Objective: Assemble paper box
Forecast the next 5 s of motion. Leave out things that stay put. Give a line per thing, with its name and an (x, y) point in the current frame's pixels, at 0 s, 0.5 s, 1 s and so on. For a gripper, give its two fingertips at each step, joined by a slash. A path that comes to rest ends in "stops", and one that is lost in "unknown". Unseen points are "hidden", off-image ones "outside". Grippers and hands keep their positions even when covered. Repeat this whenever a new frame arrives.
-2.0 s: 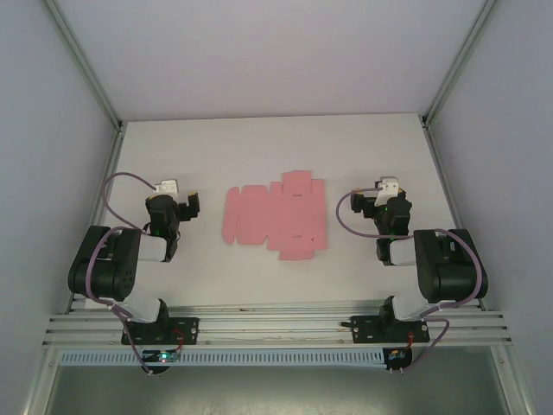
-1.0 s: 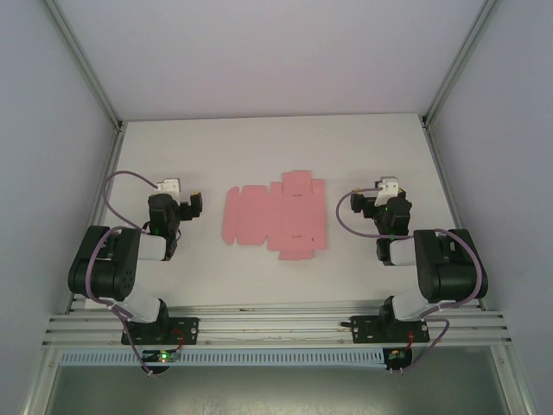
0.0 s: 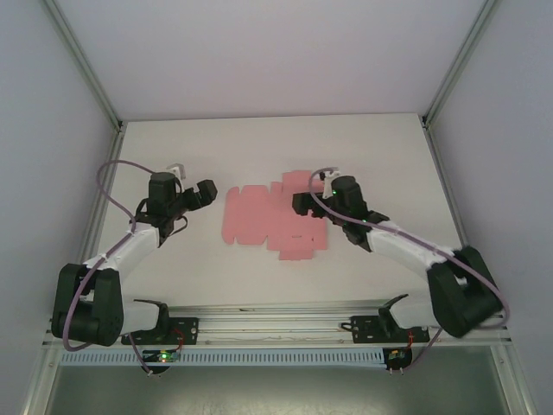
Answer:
pink paper box: (277, 215) (278, 214) (277, 212) (277, 202) (278, 190) (283, 184) (284, 181) (281, 180) (275, 180) (270, 182) (270, 225)
robot's left gripper: (189, 194)/(213, 185) (209, 210)/(230, 201) (233, 208)/(252, 201) (244, 201)/(245, 200) (243, 183)/(243, 183) (246, 181)/(247, 181) (239, 180)/(239, 180) (235, 180)/(235, 180) (230, 183)/(231, 183) (226, 188)/(228, 188) (179, 219)/(207, 209)
robot's right gripper: (296, 194)/(320, 192) (289, 209)/(310, 210) (290, 206)/(310, 207) (293, 208)/(313, 209) (322, 193)/(342, 196) (325, 197)/(337, 198) (327, 194)/(331, 193) (328, 197)/(330, 194) (320, 198)/(322, 197) (318, 199)/(318, 199) (308, 224)/(309, 224)

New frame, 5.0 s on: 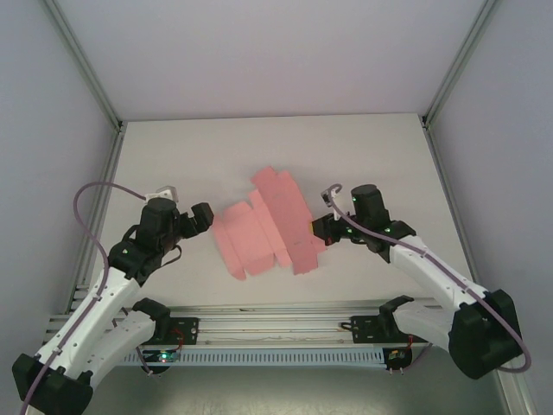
pink paper box: (270, 225) (279, 227) (277, 228) (276, 229) (276, 231) (280, 236) (278, 236) (276, 237) stops
robot's left gripper: (180, 219)/(208, 209) (186, 218)/(215, 210) (196, 211)/(224, 205) (232, 194)/(254, 192) (250, 200)/(268, 197) (254, 203)/(269, 199) (250, 205)/(261, 202) (258, 206)/(265, 203) (262, 200)/(264, 198) (245, 206)/(261, 198) (222, 227)/(245, 222)
robot's right gripper: (308, 224)/(309, 224) (311, 206)/(311, 206) (296, 200)/(296, 200) (294, 197)/(294, 197) (293, 200)/(293, 200) (292, 200)/(292, 200) (292, 201)/(292, 201) (293, 204)/(293, 204) (294, 206)/(294, 206) (293, 207)/(293, 207) (296, 203)/(296, 203)

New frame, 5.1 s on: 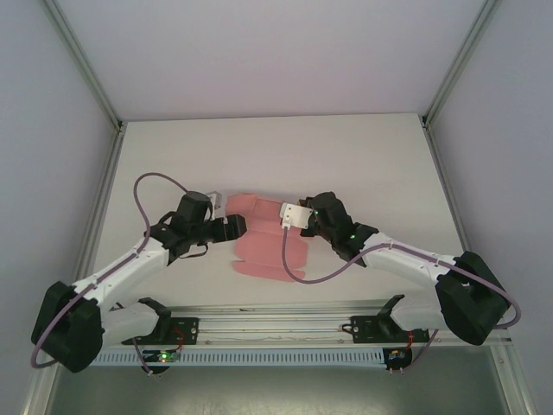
pink paper box: (272, 235) (273, 236) (274, 236) (274, 236) (276, 235) (276, 235) (275, 231) (276, 224) stops
robot's left gripper: (224, 230)/(245, 225) (230, 225)/(247, 222) (241, 221)/(246, 220) (247, 220)/(248, 220) (258, 218)/(258, 218) (264, 218)/(266, 218) (245, 219)/(268, 217) (210, 221)/(241, 214) (186, 227)/(215, 215) (186, 204)/(213, 190) (209, 193)/(235, 185)

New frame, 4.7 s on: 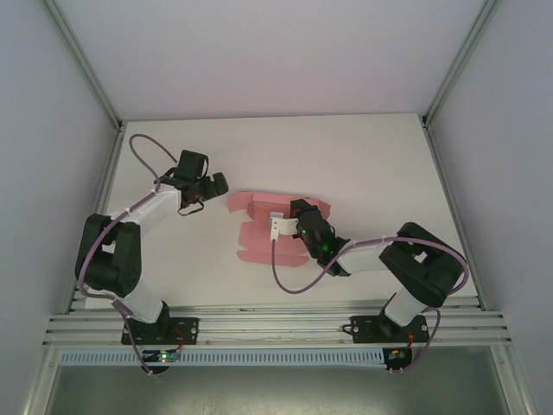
robot's left gripper: (196, 196)/(222, 185) (220, 196)/(243, 191) (239, 198)/(249, 198) (249, 202)/(251, 202) (256, 206)/(257, 205) (253, 209)/(259, 204) (215, 207)/(243, 196) (214, 216)/(238, 211) (233, 218)/(252, 218) (244, 211)/(257, 213) (250, 206)/(261, 210)

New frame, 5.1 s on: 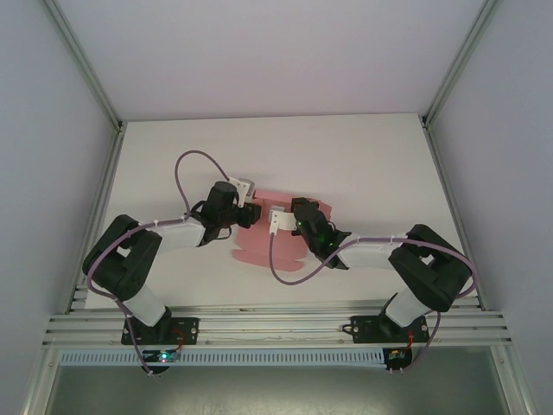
robot's left gripper: (253, 206)/(261, 208) (256, 202)/(257, 203) (254, 202)/(254, 202) (253, 204)/(257, 204) (256, 204)/(256, 204) (254, 206)/(254, 206) (253, 205)/(253, 205) (243, 209)/(243, 209) (240, 212)/(241, 212) (246, 216)/(246, 216) (250, 221)/(250, 221)
robot's right gripper: (292, 200)/(292, 200) (292, 200)/(292, 200) (290, 199)/(290, 199) (291, 199)/(291, 199) (292, 199)/(292, 199) (290, 200)/(290, 199) (289, 204)/(307, 175) (309, 187)/(340, 165) (299, 197)/(327, 175) (285, 193)/(312, 173) (286, 195)/(314, 179)

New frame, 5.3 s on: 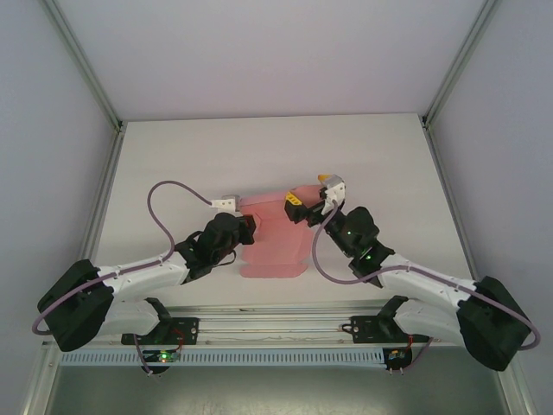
pink paper box: (276, 231) (270, 226) (269, 228) (268, 231) (267, 231) (266, 229) (265, 225) (263, 223) (263, 226) stops
robot's left gripper: (254, 219)/(254, 219) (243, 213)/(244, 213) (236, 215)/(236, 215) (238, 217)/(238, 217) (240, 216)/(240, 216) (241, 217)/(241, 217) (236, 213)/(236, 213) (235, 213)/(235, 213) (235, 213)/(235, 213) (232, 216)/(232, 216) (232, 218)/(232, 218)
robot's right gripper: (288, 191)/(317, 176) (317, 197)/(349, 188) (318, 211)/(348, 203) (306, 209)/(334, 199) (295, 210)/(320, 198) (286, 209)/(310, 200) (303, 205)/(331, 197) (296, 206)/(322, 199) (291, 193)/(320, 186) (284, 202)/(313, 190) (278, 201)/(307, 185)

